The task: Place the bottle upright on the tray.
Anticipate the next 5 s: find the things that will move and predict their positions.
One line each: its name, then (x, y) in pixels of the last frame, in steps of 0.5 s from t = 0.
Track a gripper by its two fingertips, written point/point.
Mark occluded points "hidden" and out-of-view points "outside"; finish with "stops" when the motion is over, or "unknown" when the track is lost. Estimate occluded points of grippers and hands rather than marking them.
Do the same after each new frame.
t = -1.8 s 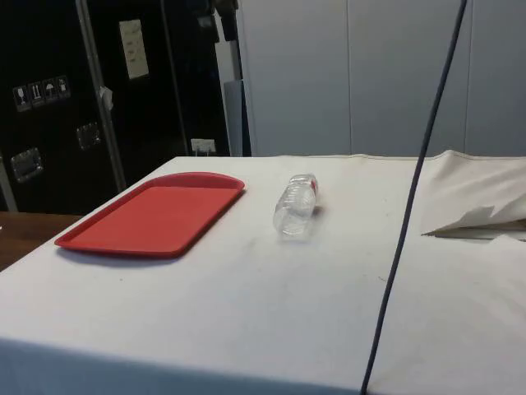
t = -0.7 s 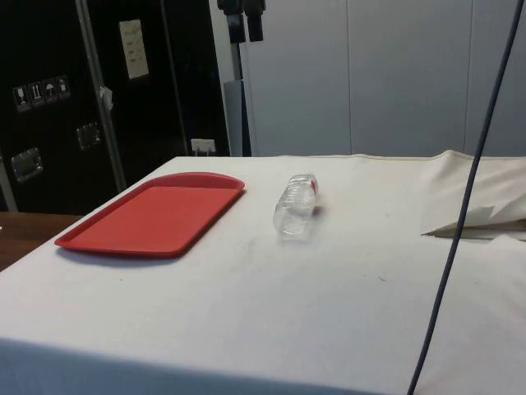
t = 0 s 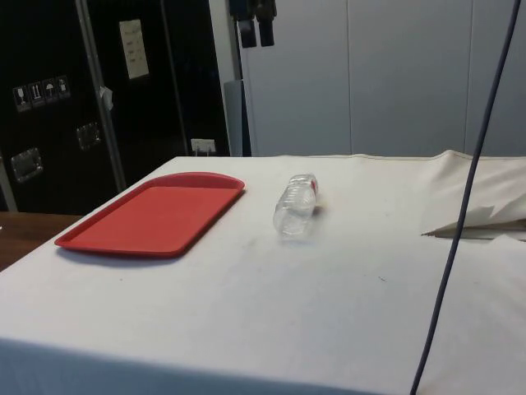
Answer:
black two-finger gripper: (249, 46)/(268, 44) (263, 46)/(279, 46) (269, 48)/(284, 49) (275, 50)/(288, 51) (280, 55)/(291, 51) (285, 60)/(296, 53) (288, 65)/(300, 57) (288, 69)/(303, 61) (288, 74)/(308, 65) (286, 75)/(310, 66) (283, 73)/(311, 64)

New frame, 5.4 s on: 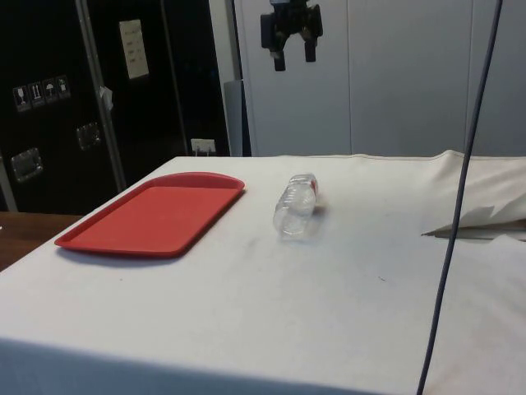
black two-finger gripper: (280, 70)/(311, 61) (278, 69)/(312, 60) (277, 69)/(315, 61) (276, 70)/(317, 61) (275, 70)/(318, 62) (274, 70)/(319, 62) (274, 70)/(320, 63) (274, 70)/(321, 64) stops

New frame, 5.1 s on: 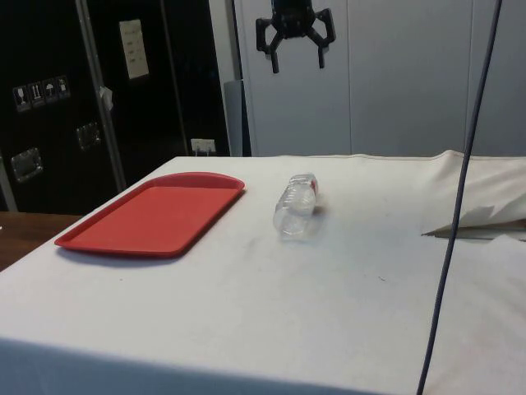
black two-finger gripper: (276, 72)/(322, 67) (277, 72)/(322, 67) (277, 72)/(322, 67) (278, 75)/(323, 71) (276, 86)/(322, 83) (269, 102)/(316, 101) (267, 119)/(315, 118) (268, 134)/(316, 133) (269, 148)/(317, 148) (268, 166)/(316, 166) (268, 181)/(317, 180)

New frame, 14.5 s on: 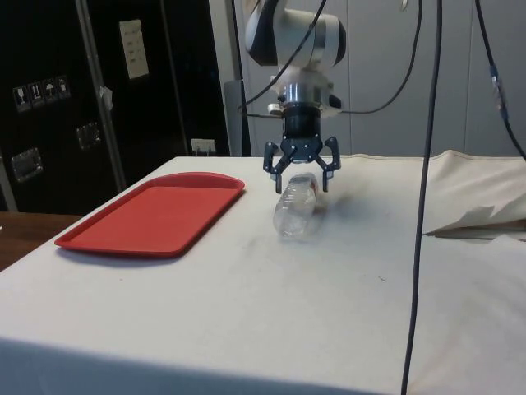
black two-finger gripper: (279, 192)/(325, 191) (278, 191)/(325, 190) (277, 191)/(324, 190) (278, 192)/(324, 191) (279, 194)/(326, 193) (279, 192)/(326, 192) (279, 192)/(326, 192) (279, 195)/(326, 195) (278, 196)/(325, 196) (279, 196)/(325, 196) (287, 197)/(317, 197)

